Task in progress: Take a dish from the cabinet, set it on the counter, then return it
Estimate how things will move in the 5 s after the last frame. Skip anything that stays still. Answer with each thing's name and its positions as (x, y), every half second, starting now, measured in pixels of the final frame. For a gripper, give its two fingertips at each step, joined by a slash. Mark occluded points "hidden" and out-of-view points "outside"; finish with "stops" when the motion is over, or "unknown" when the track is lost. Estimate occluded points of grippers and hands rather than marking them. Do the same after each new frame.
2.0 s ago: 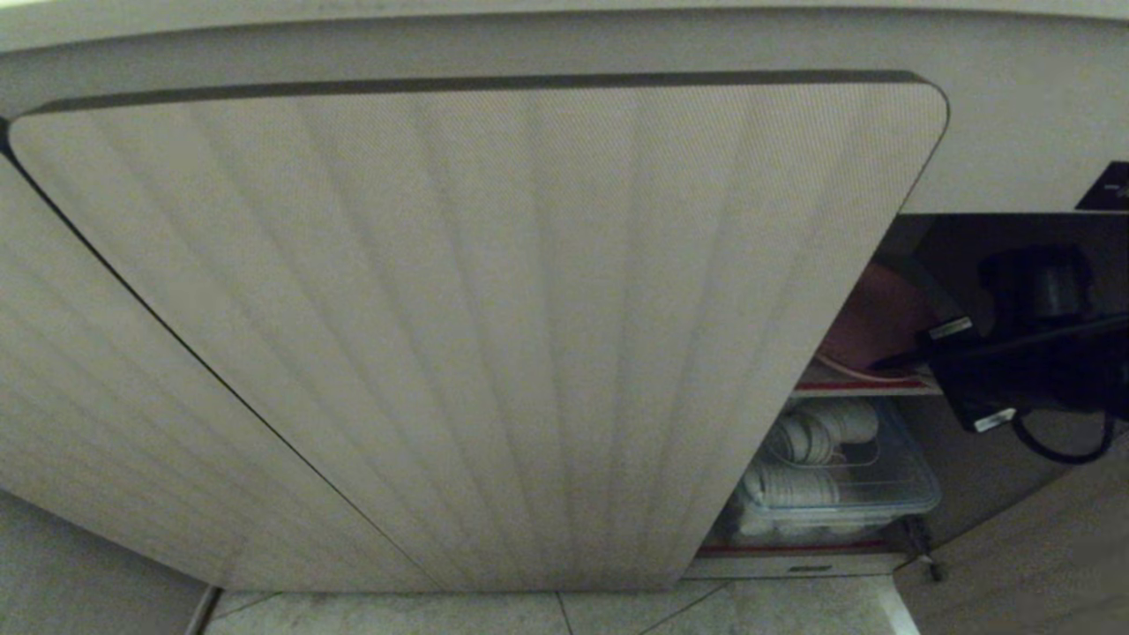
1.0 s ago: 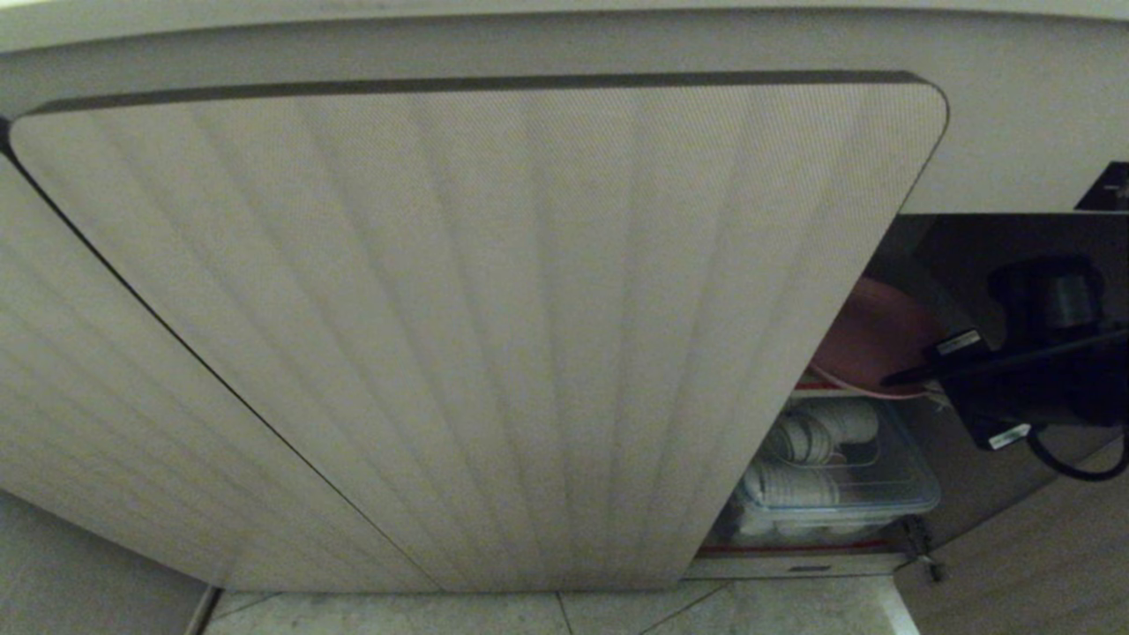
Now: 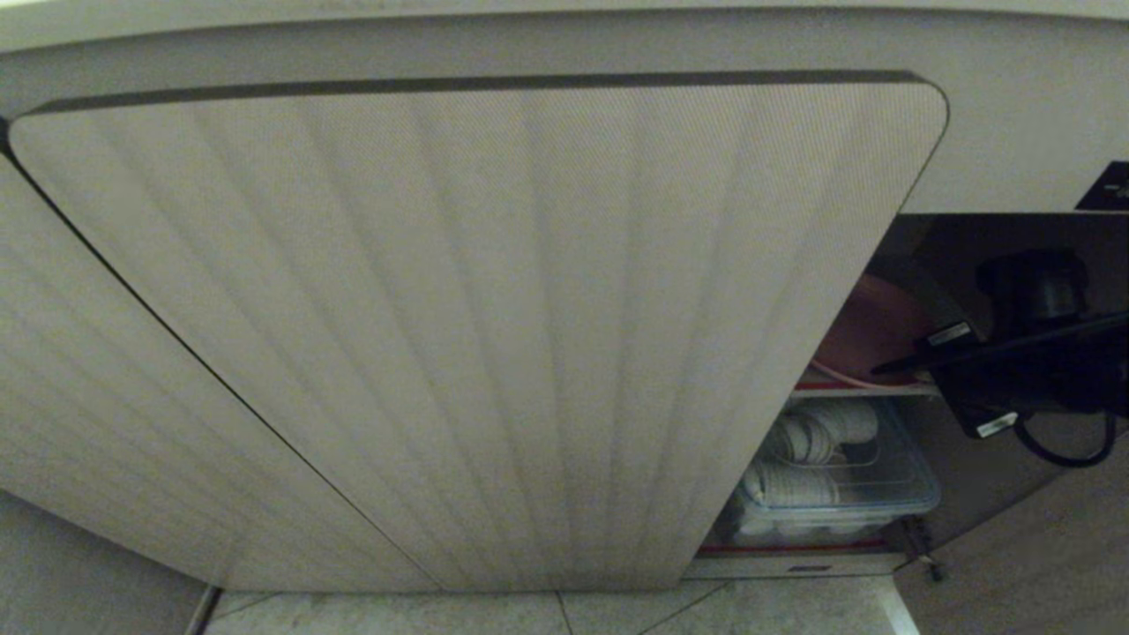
robot's right gripper: (920, 378)/(923, 382) (919, 378)/(921, 383) (909, 356)/(937, 402) (907, 346)/(946, 410) (908, 346)/(958, 416) (912, 352)/(970, 424) (913, 357)/(979, 426) (912, 356)/(990, 415) (913, 362)/(998, 412) (914, 349)/(1004, 386) (904, 350)/(998, 370)

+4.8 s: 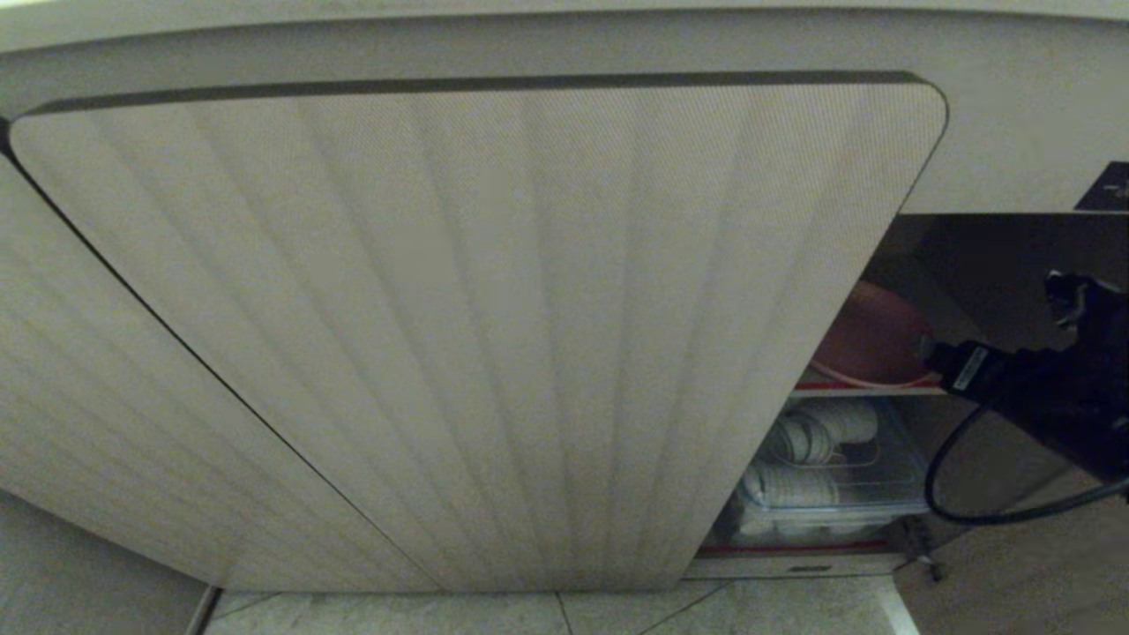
robot's right gripper: (911, 343)/(1003, 373) (905, 359)/(1002, 376) (912, 371)/(1011, 388) (936, 380)/(998, 391) (970, 394)/(974, 395) (977, 412)/(980, 413) (987, 451)/(991, 452) (1014, 522)/(1018, 522) (1063, 584)/(1067, 584) outside outside

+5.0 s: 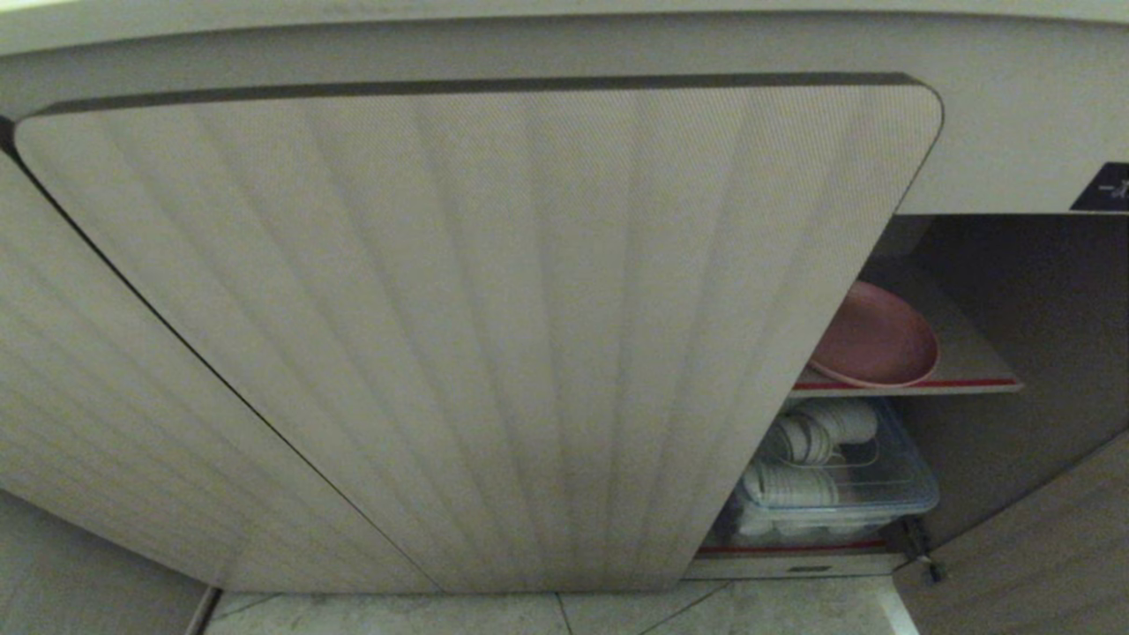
pink plate: (868, 333) (868, 333) (868, 333) (868, 333) (868, 333) (868, 333) (868, 333) (868, 333) (868, 333) (863, 327) (841, 296)
beige ribbed cabinet door: (1048, 564) (1048, 564) (1048, 564) (1048, 564) (1048, 564) (1048, 564) (1048, 564) (1048, 564) (1048, 564) (1047, 557) (1045, 518)

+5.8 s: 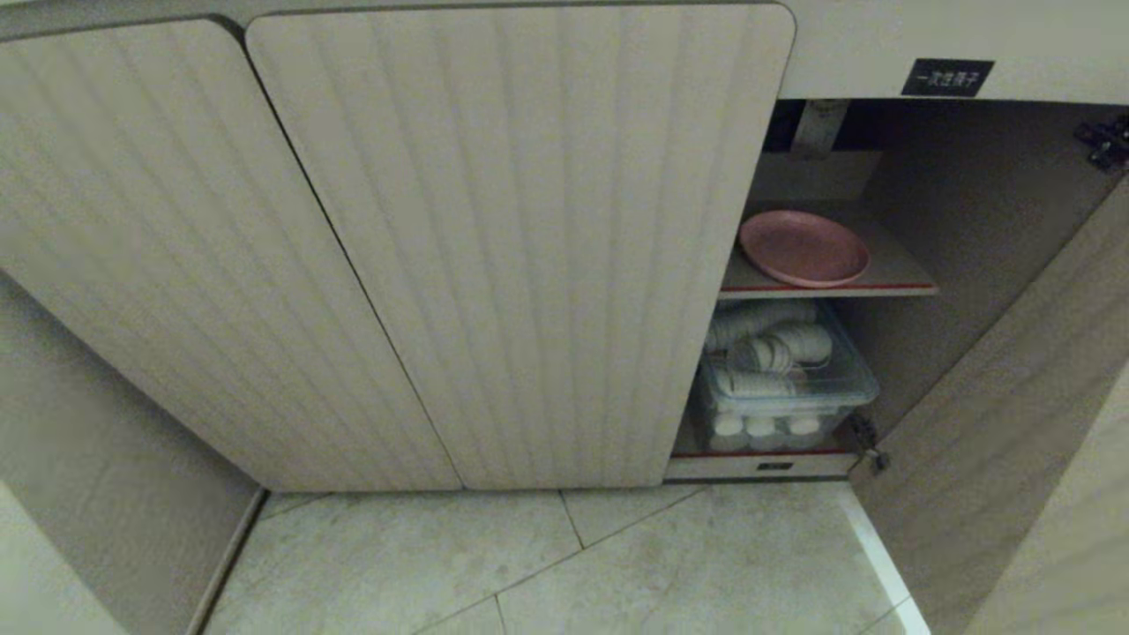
pink plate: (804, 247) (783, 216) (777, 207) (776, 206) (778, 206) (736, 206) (695, 206) (684, 206) stops
beige ribbed cabinet door: (1041, 455) (1031, 395) (1027, 381) (1027, 379) (1027, 378) (1009, 360) (986, 342) (977, 339) stops

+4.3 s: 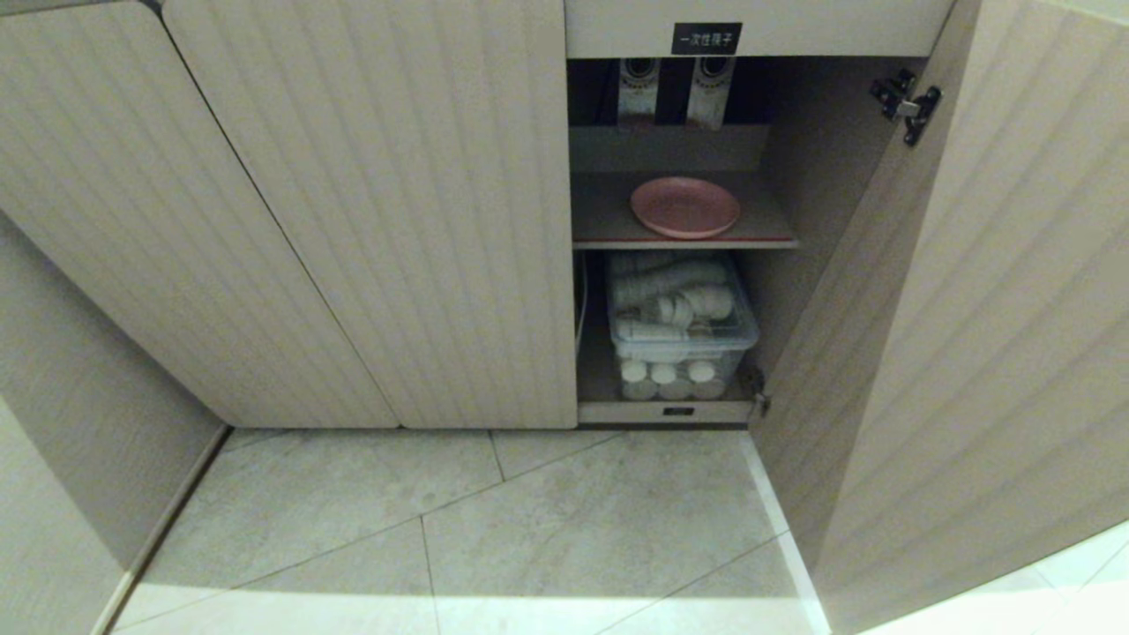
robot's right gripper: outside outside outside (1035, 444)/(1036, 443) outside outside outside outside outside outside outside

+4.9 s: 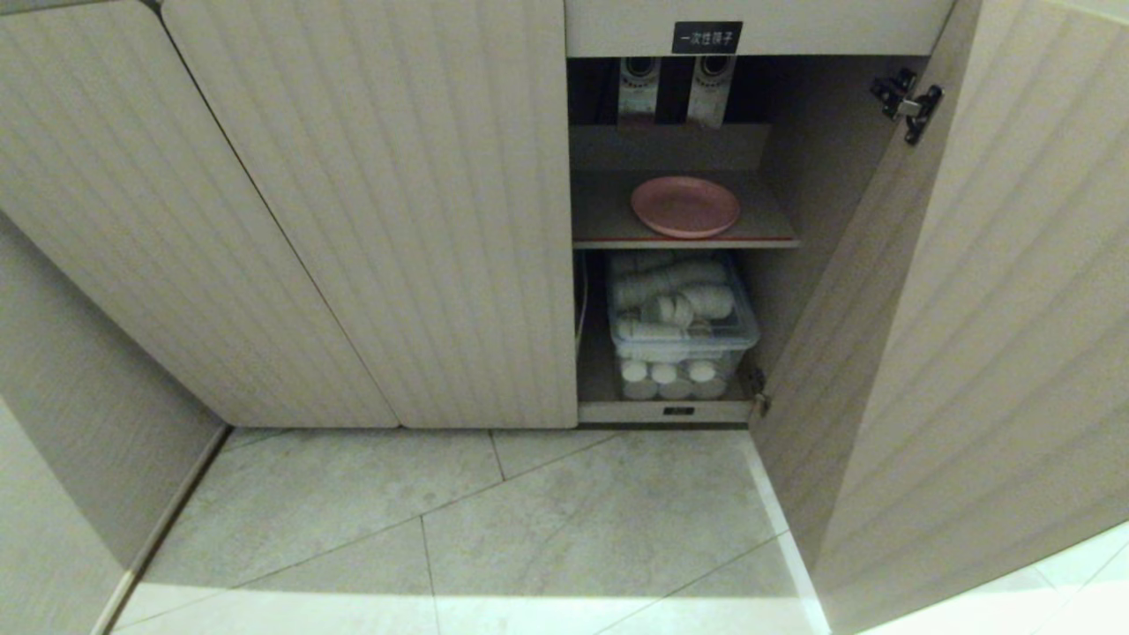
beige ribbed cabinet door: (977, 339) (977, 339) (977, 339) (977, 339) (976, 337) (974, 333) (971, 328) (969, 325) (968, 322) (962, 311) (952, 293)
robot's right gripper: outside outside outside outside outside outside outside outside outside (1082, 431)/(1085, 433) (1018, 422)/(1021, 423)

